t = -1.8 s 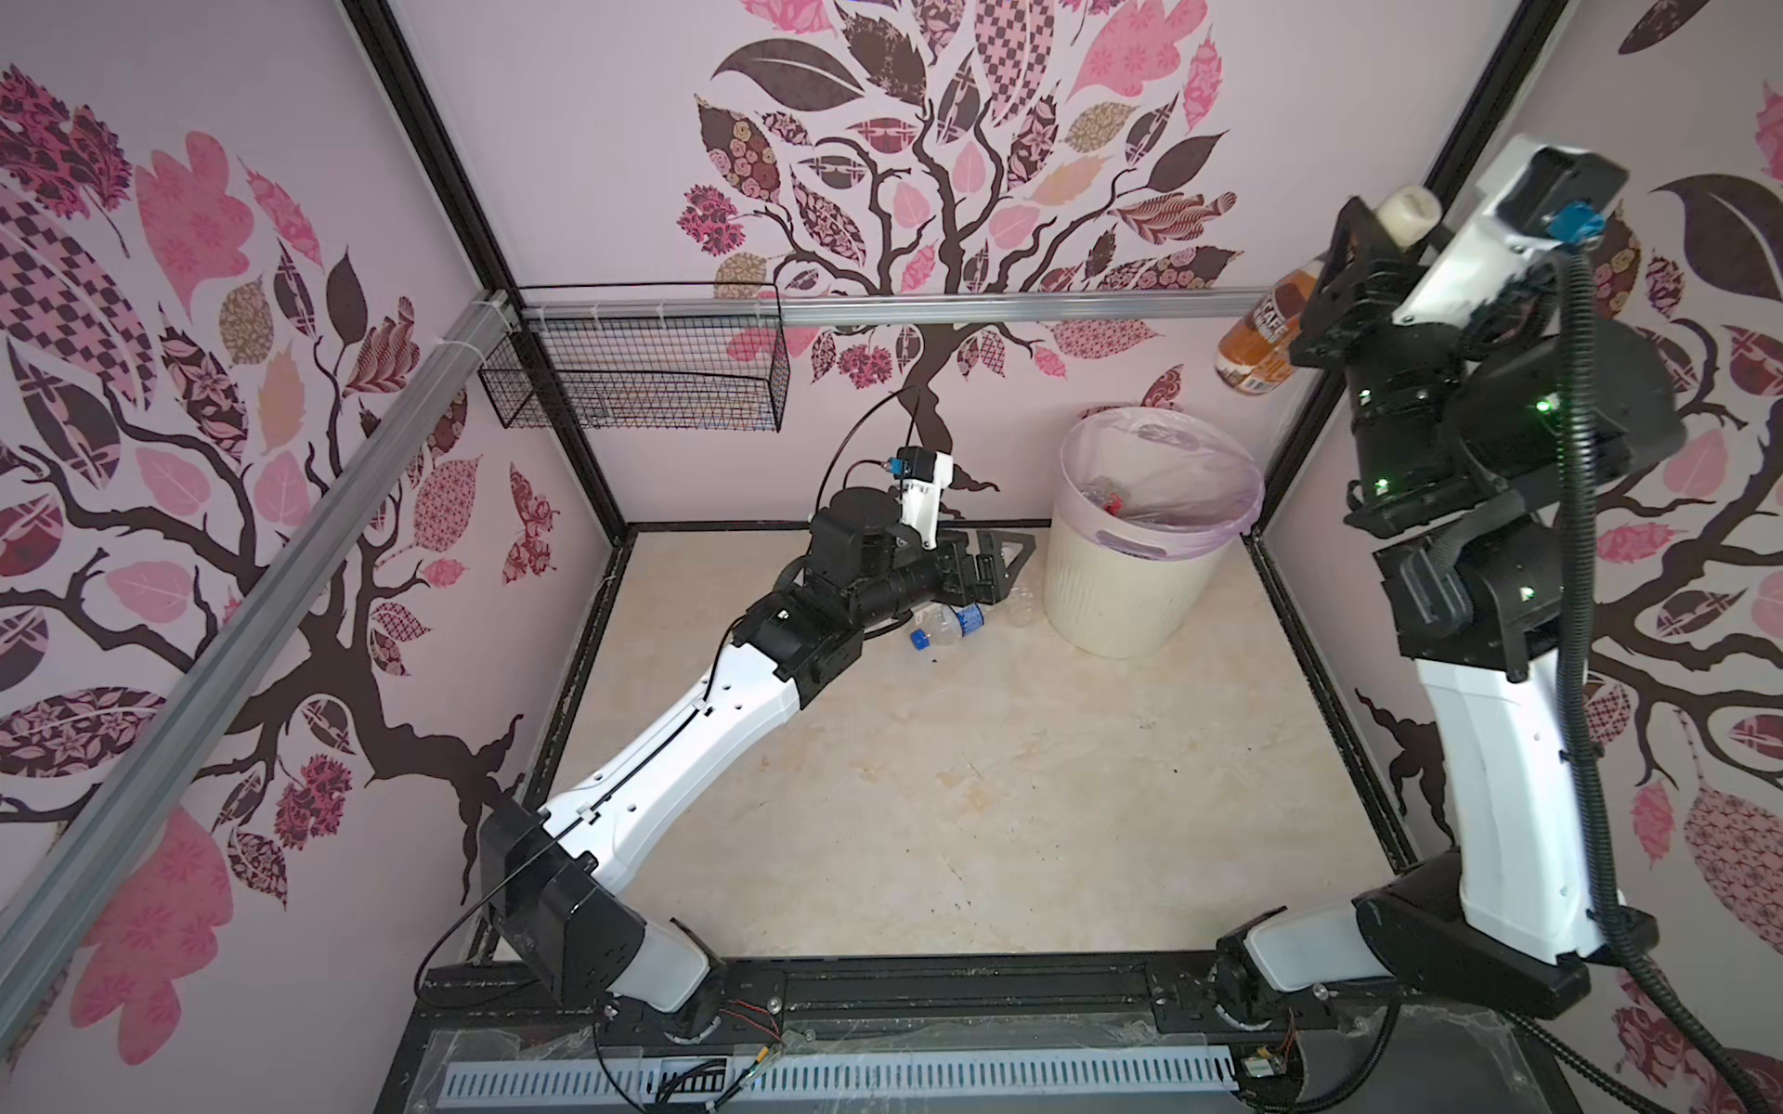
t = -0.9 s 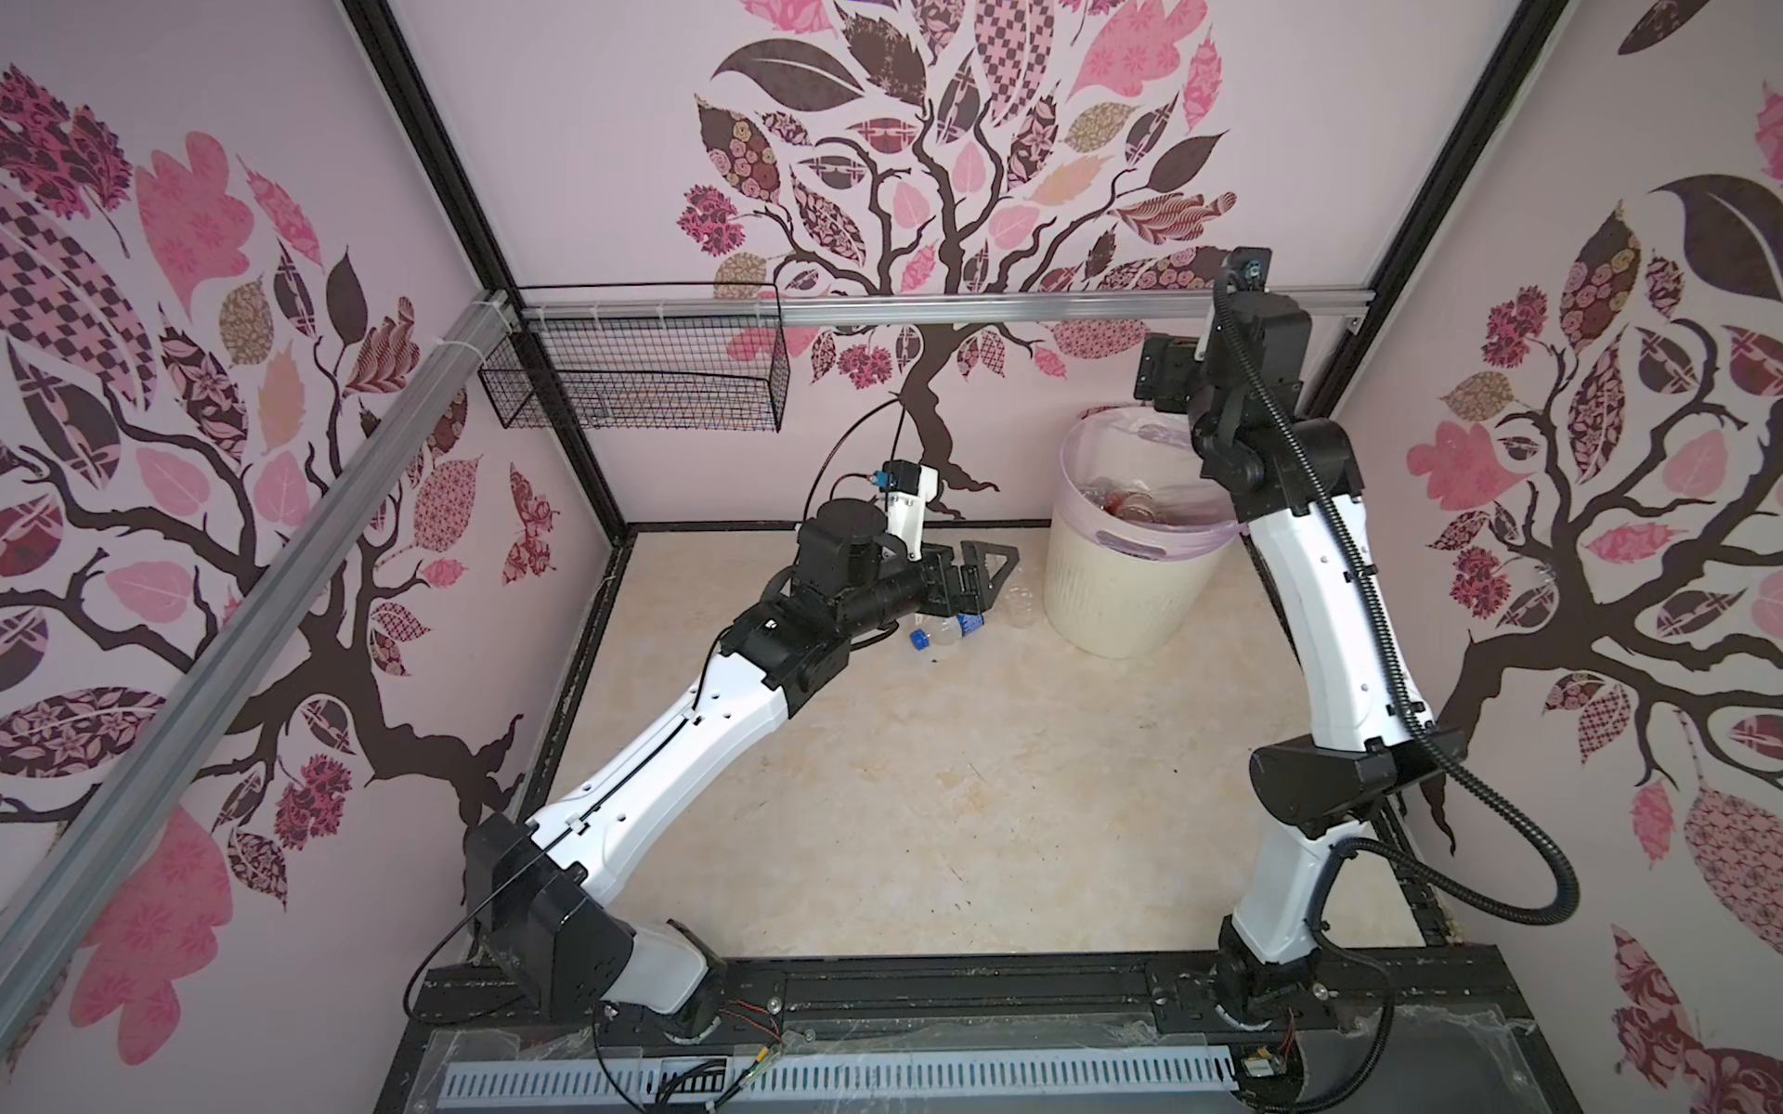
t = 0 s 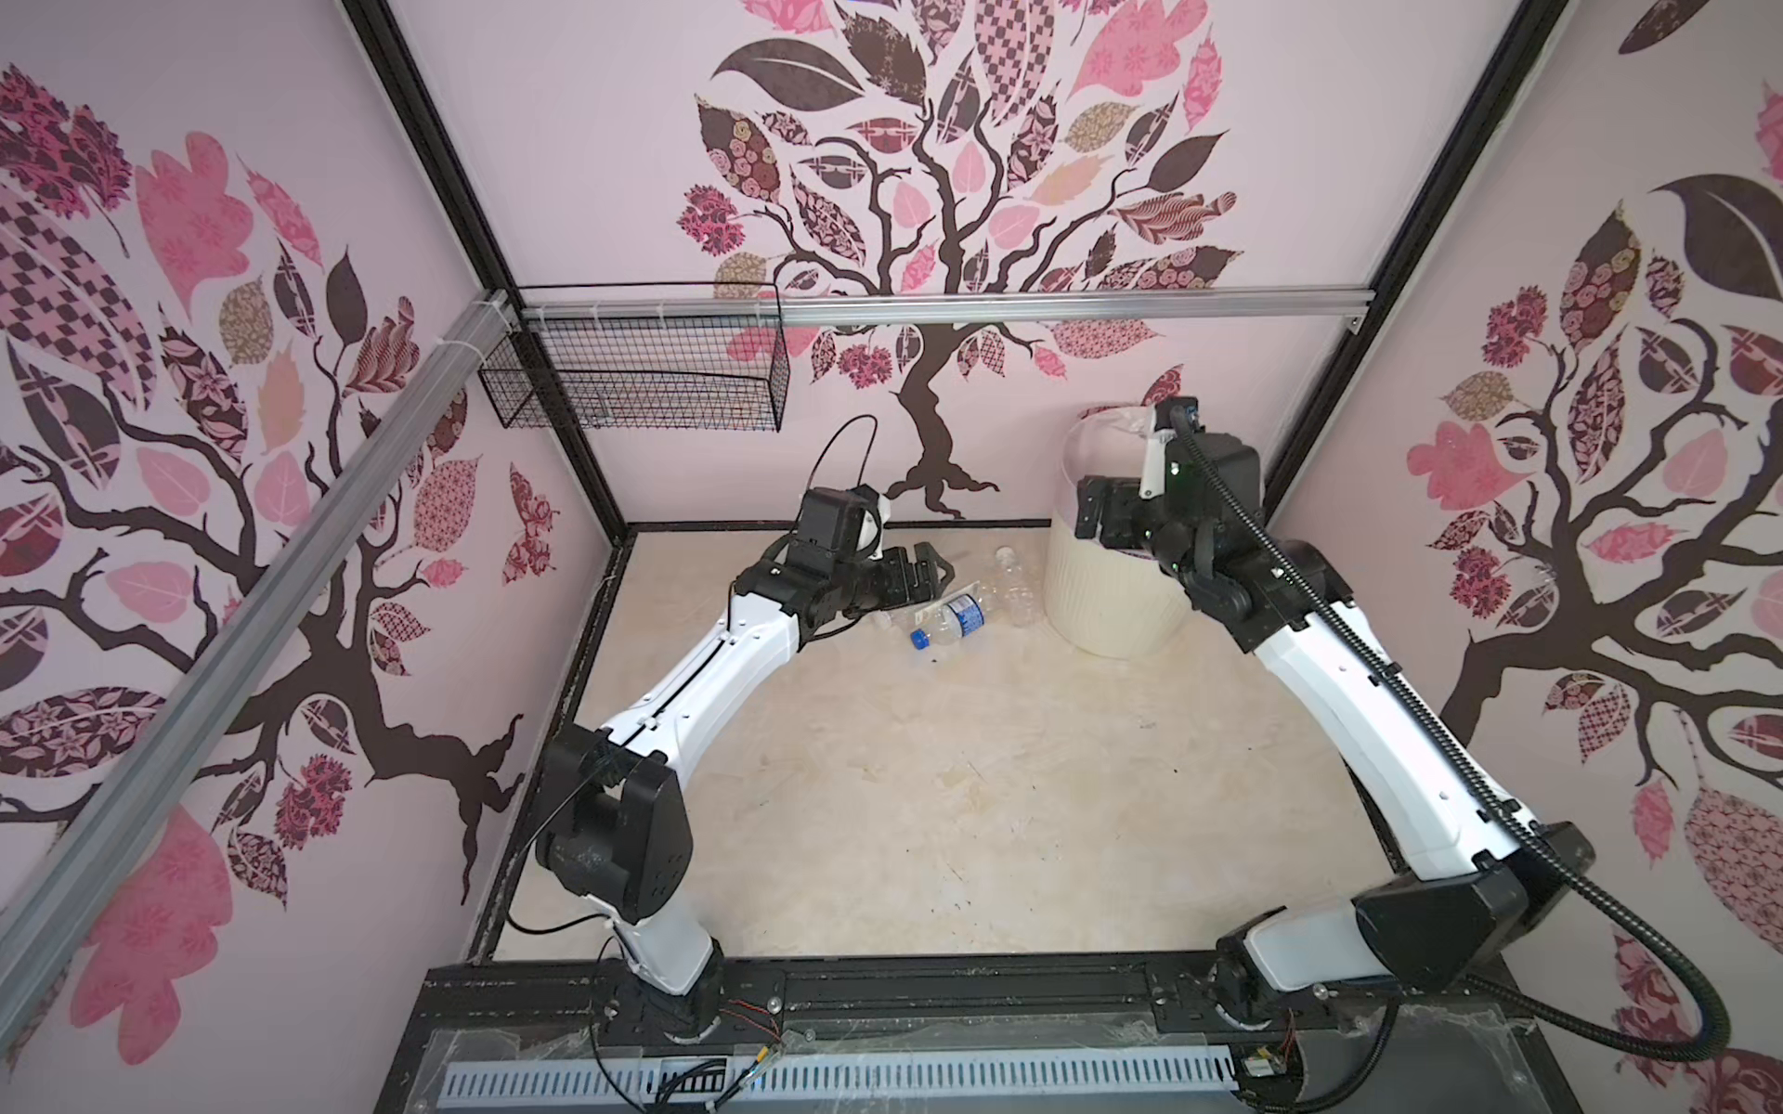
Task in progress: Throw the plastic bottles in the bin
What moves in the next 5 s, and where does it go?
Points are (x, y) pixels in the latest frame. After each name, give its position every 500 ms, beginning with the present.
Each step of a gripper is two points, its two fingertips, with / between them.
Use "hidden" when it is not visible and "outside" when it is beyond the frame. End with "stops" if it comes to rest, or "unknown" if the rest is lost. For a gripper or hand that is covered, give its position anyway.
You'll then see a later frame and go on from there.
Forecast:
large translucent bottle: (914, 596) (914, 596) (919, 595) (926, 593) (933, 591) (938, 590) (939, 590) (936, 590) (931, 590) (916, 582) (900, 560)
blue-cap water bottle: (950, 621) (950, 621) (956, 624) (962, 629) (969, 635) stops
robot's left gripper: (893, 588)/(951, 573) (873, 581)/(929, 573) (875, 578)/(929, 581) (902, 598)/(955, 604) (920, 608)/(969, 615) (917, 609)/(959, 617) (914, 615)/(958, 622) (920, 602)/(968, 608) (929, 606)/(961, 610) (885, 625)/(916, 624) (872, 596)/(905, 592)
robot's right gripper: (1077, 487)/(1158, 488) (1018, 615)/(1085, 612) (1008, 637)/(1072, 634) (1006, 632)/(1069, 629) (1007, 641)/(1070, 638) (1008, 645)/(1071, 643) (1009, 644)/(1071, 642) (1009, 644)/(1071, 642) (1009, 644)/(1071, 642) (1009, 642)/(1069, 643) (977, 575)/(1031, 588)

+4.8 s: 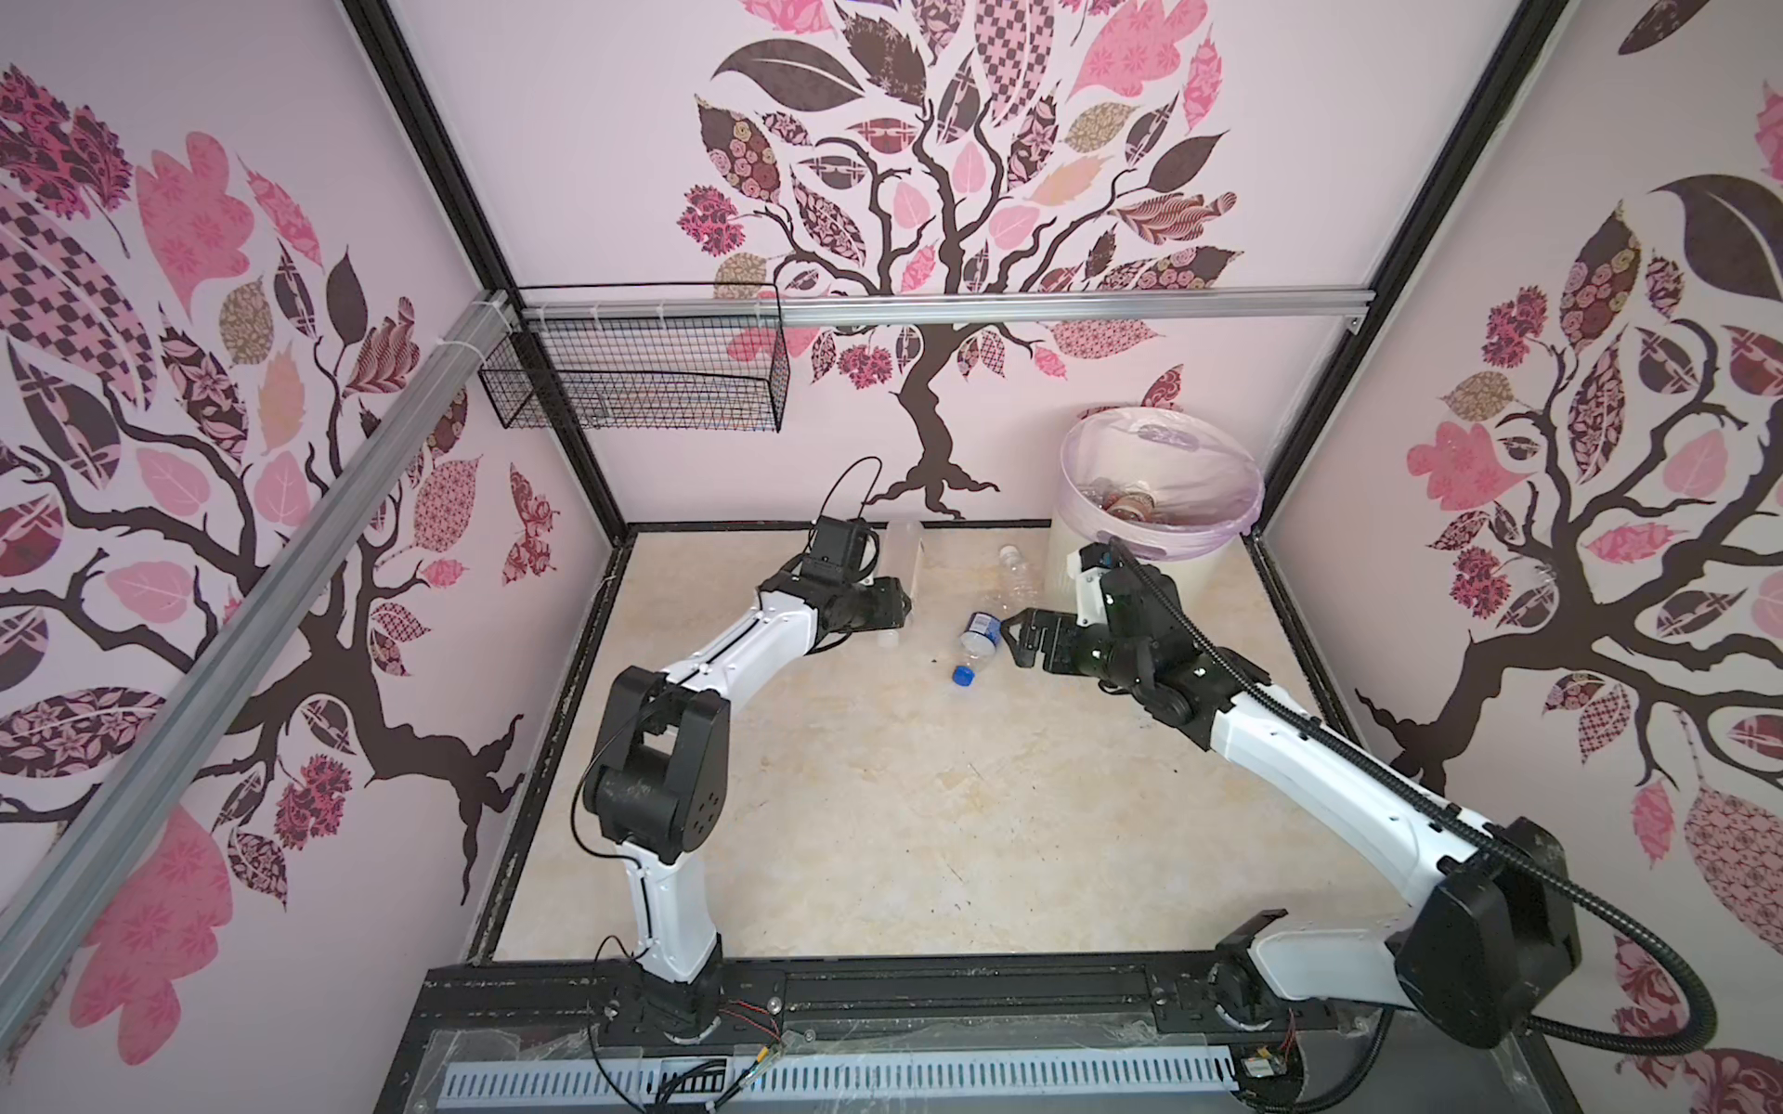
large translucent bottle: (900, 571) (900, 547) (921, 564) (939, 550) (957, 535) (1015, 491) (1332, 267) (1196, 389) (1115, 483) stops
robot's left gripper: (873, 608)/(906, 604) (873, 594)/(907, 591) (896, 601)/(931, 601) (903, 598)/(937, 598) (901, 601)/(943, 599) (884, 577)/(946, 577) (939, 512)/(1008, 522) (952, 522)/(1022, 535) (947, 531)/(1017, 544) (944, 551)/(1013, 560) (895, 612)/(957, 602)
robot's right gripper: (1000, 627)/(1059, 633) (949, 530)/(997, 549) (921, 514)/(965, 533) (916, 511)/(950, 527) (920, 514)/(945, 525) (975, 444)/(1009, 447) (1319, 204)/(1389, 216) (1159, 350)/(1250, 359) (1156, 377)/(1245, 390) (1150, 393)/(1237, 407) (1071, 511)/(1147, 517)

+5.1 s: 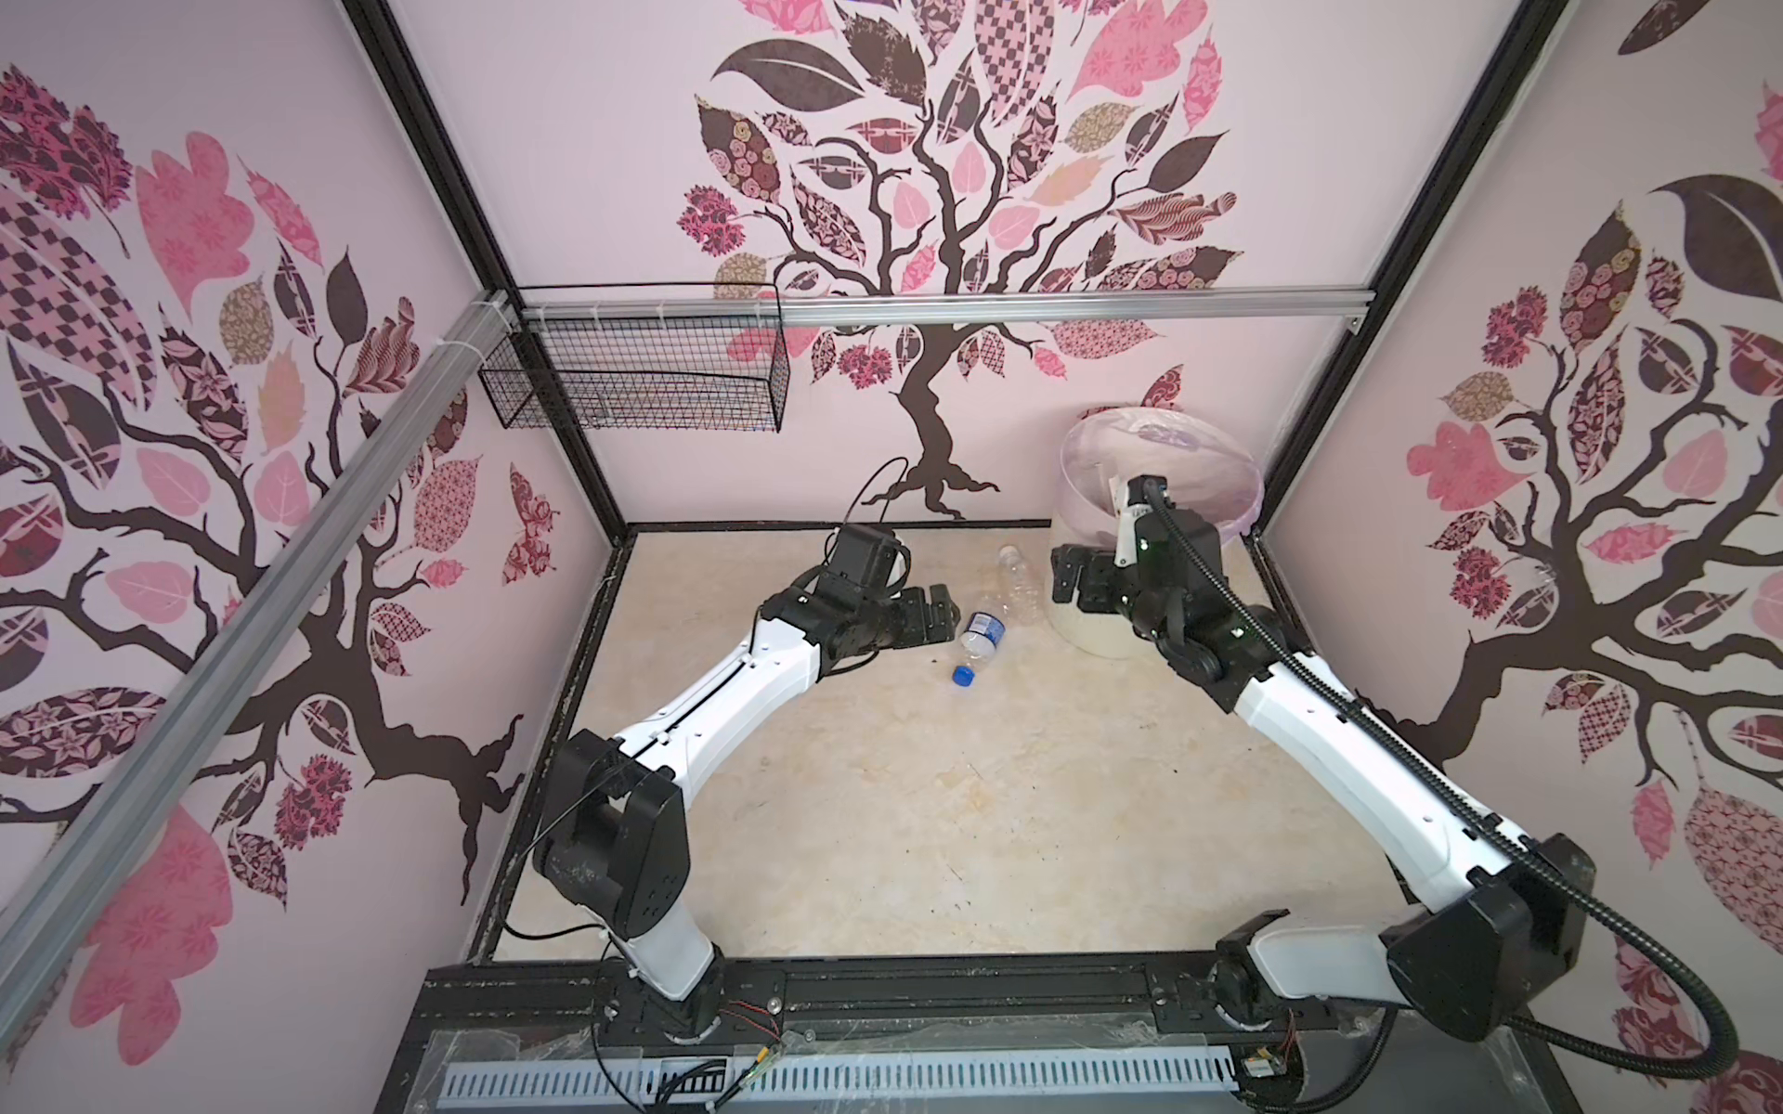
blue-cap water bottle: (981, 641) (981, 641) (981, 641) (982, 641) (977, 629) (986, 616) (996, 611) (1012, 576) (1076, 484) (1245, 295) hidden
robot's left gripper: (895, 626)/(957, 616) (898, 666)/(958, 653) (937, 650)/(995, 643) (958, 647)/(1000, 643) (954, 658)/(983, 655) (972, 618)/(1001, 618) (986, 617)/(1015, 619) (978, 607)/(1019, 610) (953, 597)/(1016, 606) (953, 573)/(1018, 584) (939, 572)/(1002, 578)
robot's right gripper: (1055, 553)/(1127, 557) (1061, 639)/(1130, 645) (1064, 642)/(1129, 653) (1077, 635)/(1139, 649) (1069, 629)/(1128, 645) (1031, 563)/(1076, 582) (987, 575)/(1023, 590) (986, 558)/(1013, 568) (1052, 455)/(1082, 464) (1229, 262)/(1280, 270) (1128, 426)/(1207, 429)

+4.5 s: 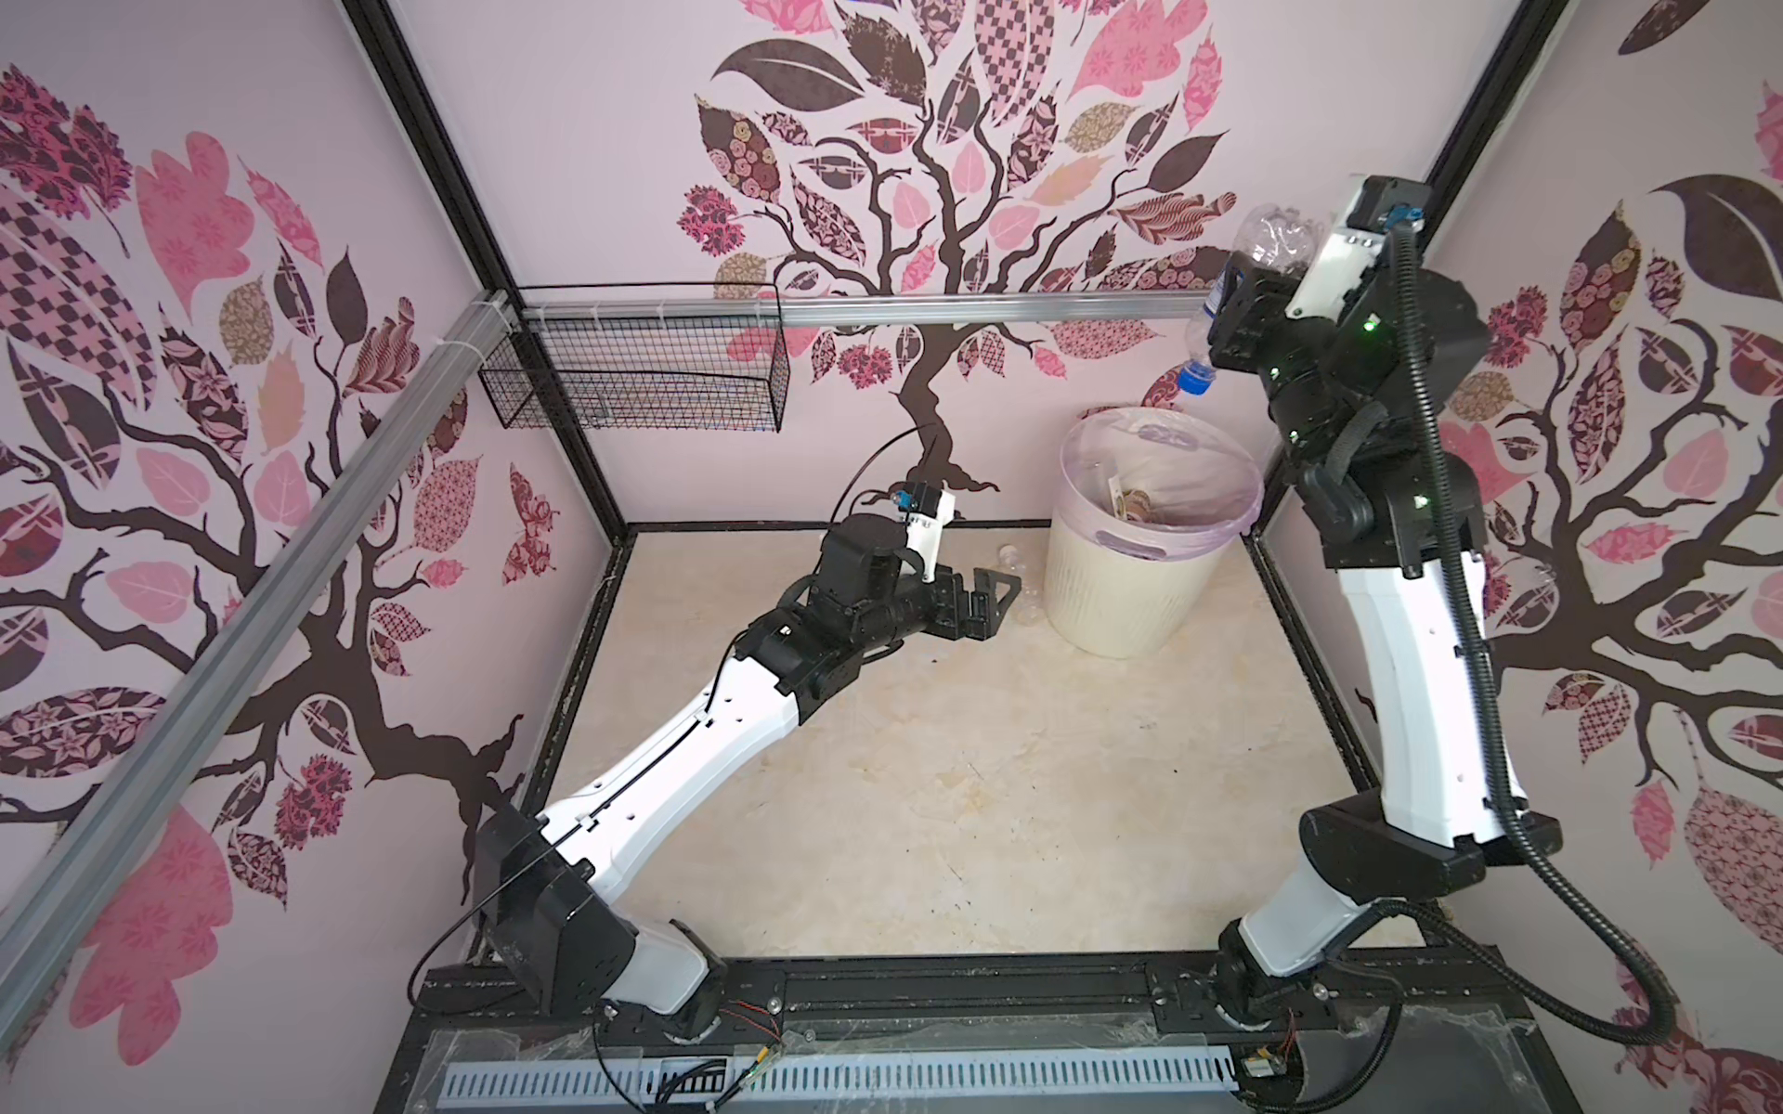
blue-cap water bottle: (1245, 295) hidden hidden (1174, 501) (1179, 501) (1187, 501) hidden (1187, 501) (1187, 501) hidden (1187, 501)
clear white-cap bottle: (1014, 582) (1014, 582) (1014, 582) (1018, 583) (1020, 588) (1011, 588) (973, 565) (964, 563) (960, 572) (891, 709) (828, 763)
robot's left gripper: (953, 573)/(1018, 584) (939, 572)/(1002, 578) (957, 604)/(1010, 590) (992, 591)/(1035, 570) (1007, 600)/(1034, 586) (991, 610)/(1006, 602) (965, 590)/(981, 585) (954, 591)/(970, 587) (949, 594)/(975, 588) (933, 594)/(975, 585) (827, 649)/(872, 615)
robot's right gripper: (1229, 262)/(1280, 270) (1128, 426)/(1207, 429) (1154, 446)/(1236, 462) (1110, 546)/(1178, 564) (1110, 528)/(1175, 547) (1101, 536)/(1165, 554) (1032, 527)/(1087, 544) (961, 522)/(999, 538) (950, 526)/(970, 537) (1004, 443)/(1022, 451) (968, 616)/(1018, 618)

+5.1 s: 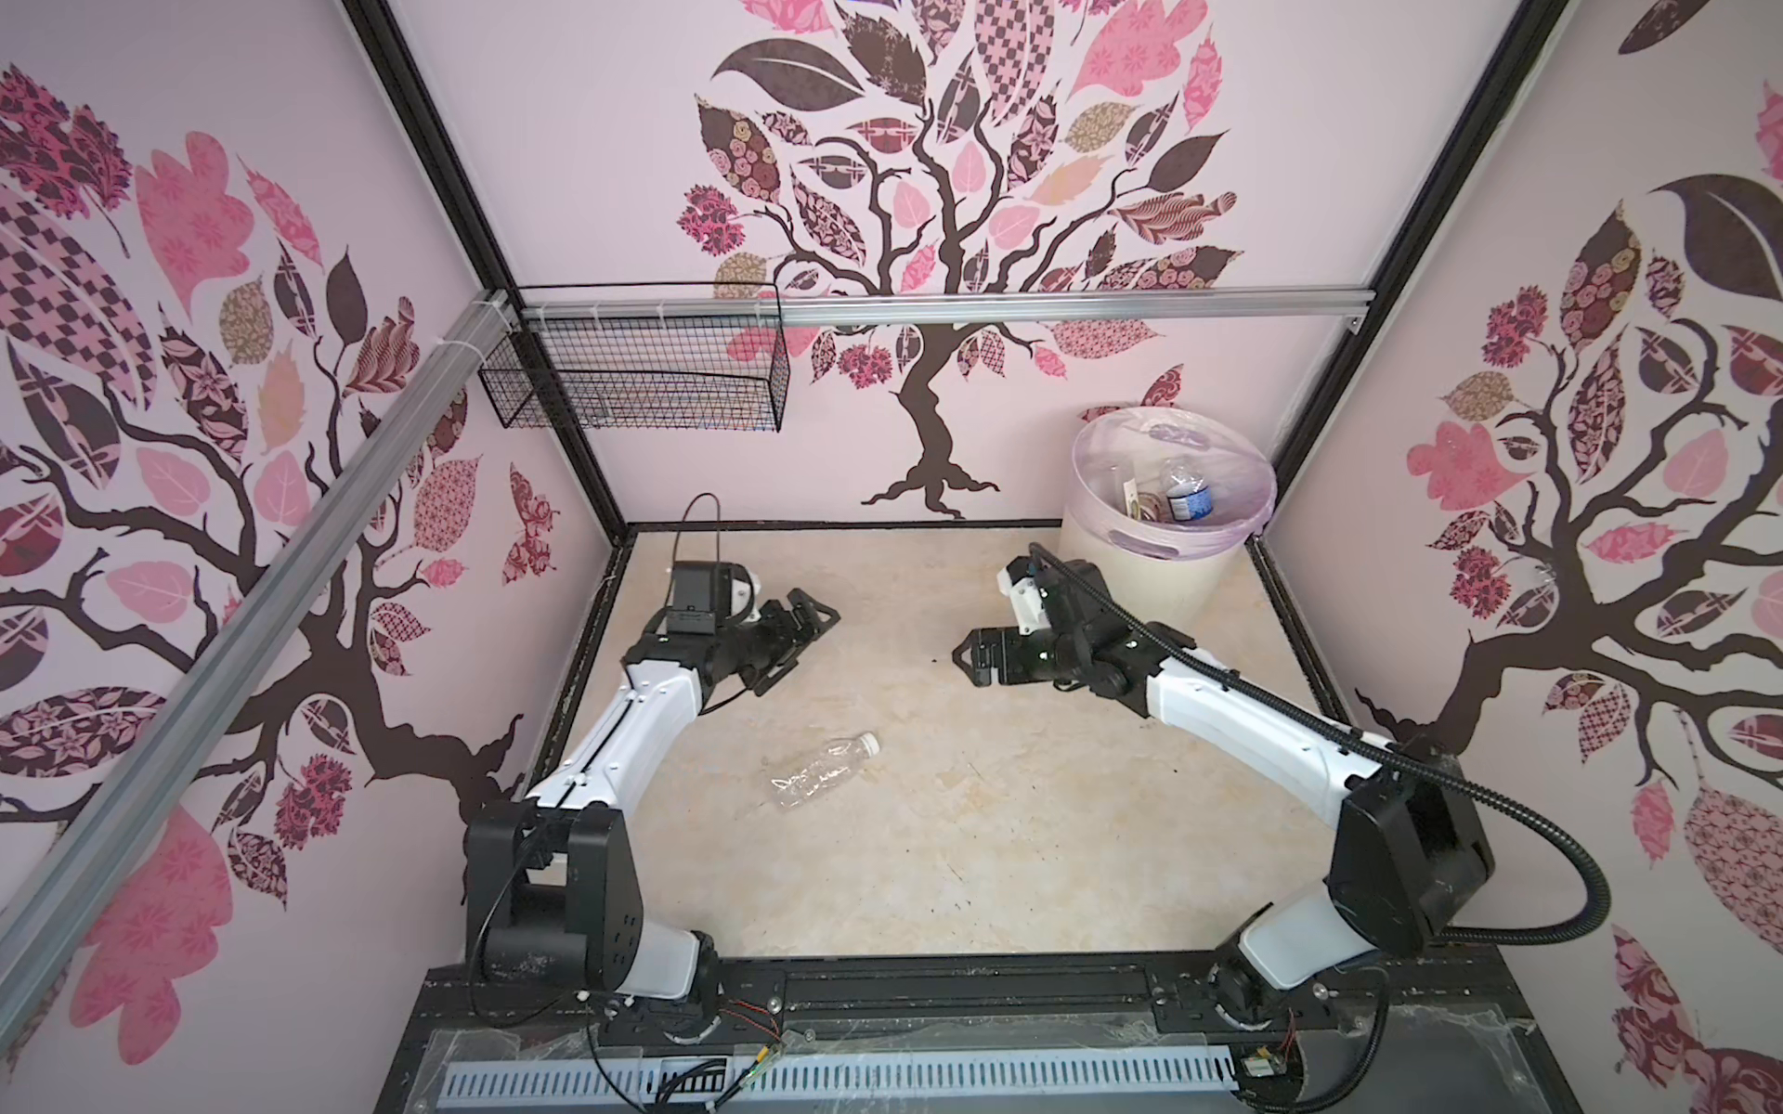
clear white-cap bottle: (819, 769) (819, 775) (815, 779) (810, 782) hidden hidden hidden hidden (1170, 485) stops
robot's left gripper: (797, 659)/(837, 618) (728, 720)/(750, 658) (711, 725)/(724, 661) (709, 727)/(719, 663) (715, 724)/(727, 662) (803, 624)/(838, 583) (825, 608)/(869, 575) (791, 609)/(840, 578) (661, 650)/(729, 622) (649, 684)/(714, 661) (678, 678)/(745, 664)
robot's right gripper: (953, 657)/(1007, 652) (850, 795)/(886, 732) (806, 798)/(820, 725) (802, 826)/(804, 754) (815, 769)/(821, 738) (999, 407)/(1034, 390) (1199, 316)/(1259, 316) (1148, 397)/(1235, 396) (1088, 569)/(1163, 565) (1125, 685)/(1197, 687) (1148, 684)/(1219, 694)

